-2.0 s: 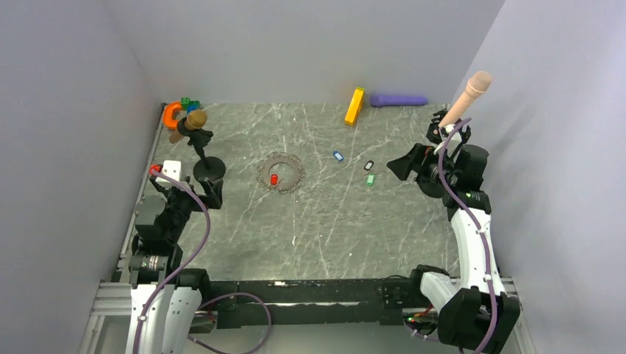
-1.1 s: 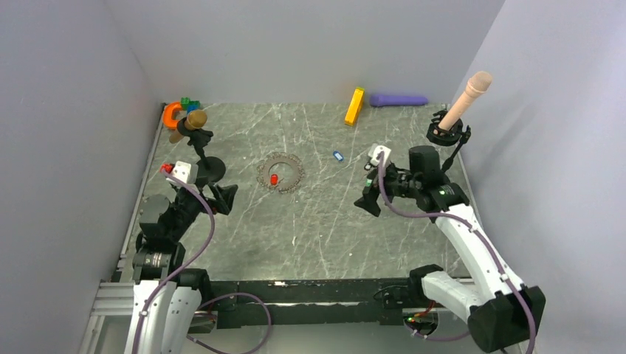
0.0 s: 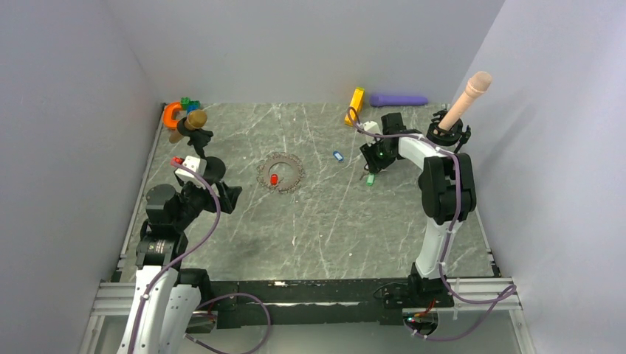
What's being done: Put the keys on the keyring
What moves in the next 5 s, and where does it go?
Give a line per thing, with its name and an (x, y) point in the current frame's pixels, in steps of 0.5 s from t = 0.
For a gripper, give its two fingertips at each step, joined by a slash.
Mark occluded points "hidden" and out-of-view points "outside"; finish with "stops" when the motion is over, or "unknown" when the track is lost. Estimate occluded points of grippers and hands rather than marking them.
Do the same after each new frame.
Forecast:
key with black tag: (369, 165) (367, 167) (366, 167) (361, 167) (352, 173) (337, 198) (330, 213) (330, 218) (329, 223) stops
robot's left gripper: (214, 180)/(240, 187) (214, 180)/(240, 188) (215, 180)/(240, 188) (216, 180)/(241, 188) (243, 181)/(261, 196) (301, 205)/(306, 218) (323, 217)/(324, 219) stops
robot's right gripper: (370, 171)/(376, 167) (365, 171)/(370, 167) (366, 171)/(368, 169) (365, 169)/(365, 169) (352, 170)/(352, 170) (335, 198)/(335, 198) (329, 215)/(329, 215) stops

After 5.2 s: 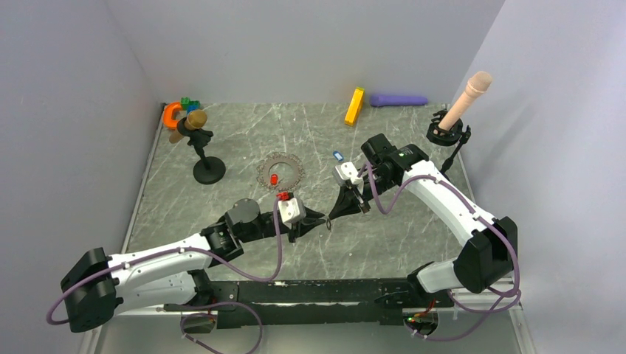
key with black tag: (329, 224) (329, 224) (329, 224) (328, 224) (326, 227) (319, 241) (329, 220) stops
robot's left gripper: (324, 216)/(325, 220) (326, 219)/(327, 222) (326, 218)/(327, 221) (328, 218)/(328, 221) (328, 219)/(328, 219) (324, 216)/(324, 216) (313, 223)/(313, 223) (294, 221)/(306, 237) (276, 217)/(294, 233) stops

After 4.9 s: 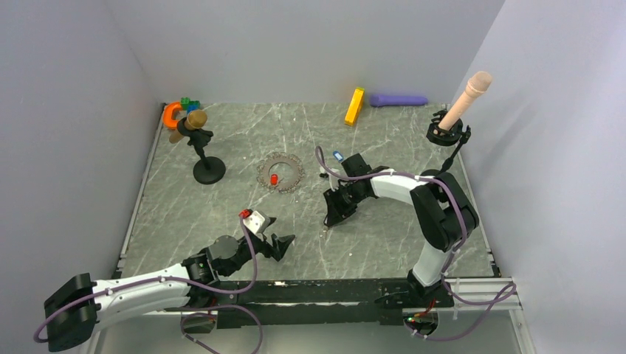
key with black tag: (328, 220) (324, 221) (321, 222) (324, 222) (326, 226) (322, 233) (322, 235) (320, 234) (319, 232) (319, 232) (324, 232)
robot's left gripper: (276, 218)/(294, 234) (276, 218)/(294, 234) (278, 217)/(296, 234) (287, 211)/(303, 230) (297, 219)/(305, 237) (309, 223)/(313, 235) (317, 228)/(319, 235) (318, 228)/(320, 235) (319, 225)/(321, 230) stops

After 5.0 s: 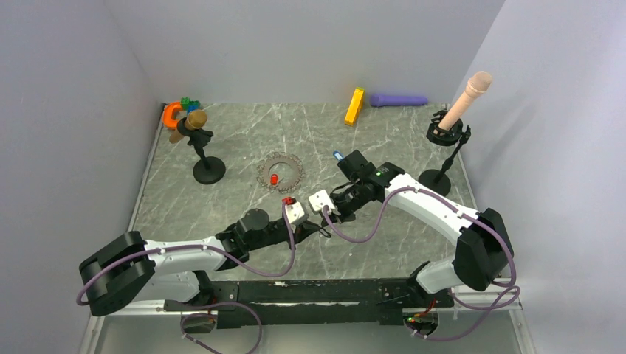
robot's left gripper: (319, 227)/(319, 227) (312, 227)/(312, 227) (316, 225)/(316, 225) (318, 223)/(318, 223) (318, 222)/(318, 222) (318, 222)/(318, 222) (317, 219)/(317, 219) (318, 218)/(318, 218) (319, 220)/(319, 220) (319, 221)/(319, 221) (313, 213)/(320, 230)
robot's right gripper: (322, 226)/(322, 226) (324, 218)/(321, 211) (321, 216)/(320, 213) (320, 220)/(319, 217) (321, 222)/(319, 218) (321, 223)/(318, 219) (321, 224)/(319, 220) (321, 221)/(319, 218) (322, 220)/(321, 217) (321, 220)/(321, 220) (323, 223)/(323, 223)

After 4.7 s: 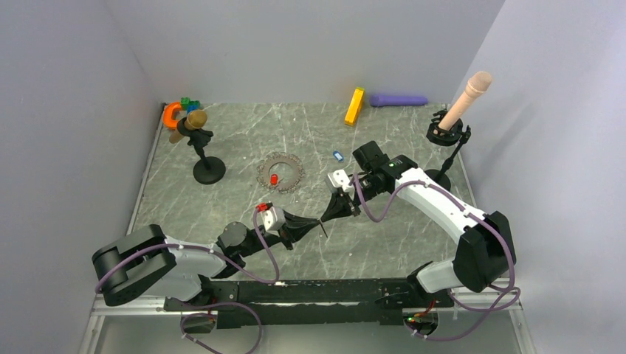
key with black tag: (324, 229) (330, 220) (340, 217) (343, 220) (338, 220) (338, 221) (338, 222) (333, 222) (325, 221) (327, 211) (327, 211)
robot's left gripper: (319, 221)/(319, 222) (302, 210)/(311, 233) (310, 220)/(317, 236) (328, 214)/(334, 226) (332, 209)/(336, 217) (335, 213)/(339, 220) (337, 216)/(338, 219) (337, 216)/(337, 216) (324, 218)/(324, 218) (326, 207)/(326, 207) (326, 206)/(326, 206)
robot's right gripper: (321, 221)/(321, 221) (328, 220)/(328, 220) (345, 213)/(345, 213) (348, 212)/(348, 212) (343, 215)/(343, 215) (341, 216)/(341, 216) (340, 216)/(340, 216) (340, 220)/(337, 213) (339, 205)/(337, 192) (330, 207)/(327, 197) (327, 205)/(326, 201)

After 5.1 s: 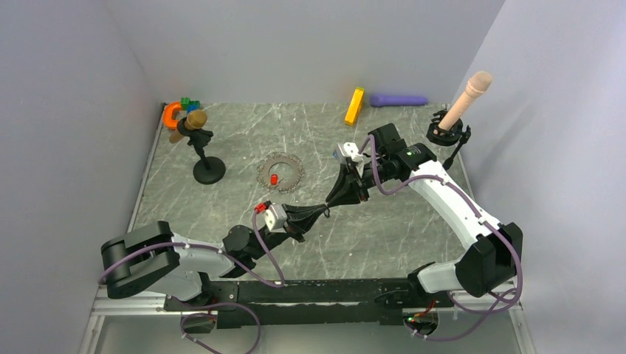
key with black tag: (327, 211) (328, 211) (338, 209) (347, 207) (352, 208) (351, 211) (348, 213) (346, 213) (346, 213) (342, 213) (329, 210)
robot's left gripper: (326, 206)/(326, 206) (326, 206)/(326, 206) (327, 207)/(327, 207) (308, 200)/(319, 219) (326, 213)/(335, 231) (342, 207)/(346, 213) (344, 204)/(348, 209) (346, 208)/(348, 211) (347, 209)/(347, 209) (344, 208)/(344, 208) (330, 204)/(330, 204)
robot's right gripper: (327, 205)/(326, 201) (328, 203)/(328, 202) (329, 207)/(329, 207) (343, 203)/(343, 203) (356, 203)/(356, 203) (355, 206)/(355, 206) (351, 209)/(351, 209) (349, 208)/(349, 208) (350, 210)/(350, 210) (349, 211)/(347, 206) (348, 201)/(347, 191)

